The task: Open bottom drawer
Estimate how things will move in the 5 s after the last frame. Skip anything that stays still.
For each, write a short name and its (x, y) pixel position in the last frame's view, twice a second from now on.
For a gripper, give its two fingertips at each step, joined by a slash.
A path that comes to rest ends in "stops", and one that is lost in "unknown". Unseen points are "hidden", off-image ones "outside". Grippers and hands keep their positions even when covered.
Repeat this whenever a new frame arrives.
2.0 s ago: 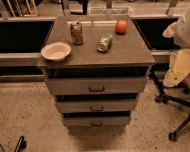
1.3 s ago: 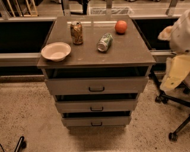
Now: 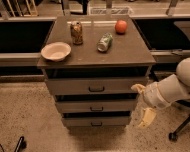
robot gripper: (132, 88)/(139, 128) (122, 100)/(129, 138) (118, 105)/(125, 141) (117, 108)/(123, 142) (118, 111)/(123, 143) (119, 113)/(123, 144) (116, 115)/(122, 143) (117, 116)/(121, 143) (118, 117)/(120, 142) (115, 116)/(117, 142) (114, 116)/(116, 139)

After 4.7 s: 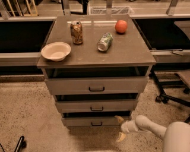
grey drawer with black handle: (96, 119) (96, 119) (96, 119) (96, 120) (96, 120) (96, 121) (96, 121) (96, 121) (96, 122) (96, 125) (96, 127)
robot gripper: (115, 116)/(116, 141) (114, 116)/(116, 138) (114, 116)/(115, 134) (114, 117)/(115, 133) (114, 117)/(116, 136) (113, 116)/(117, 139) (113, 115)/(115, 139) (112, 115)/(114, 137) (112, 120)/(113, 136) (113, 125)/(113, 135) (113, 131)/(113, 135)

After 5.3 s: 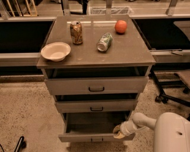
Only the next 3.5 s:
grey drawer with black handle: (96, 128) (96, 127) (96, 126) (96, 127) (96, 129) (97, 133) stops
robot gripper: (113, 132)/(114, 137) (112, 126)/(114, 139) (112, 125)/(115, 143) (112, 128)/(116, 147) (113, 132)/(117, 149) (114, 141)/(120, 151) (111, 139)/(118, 151) (107, 136)/(115, 151)

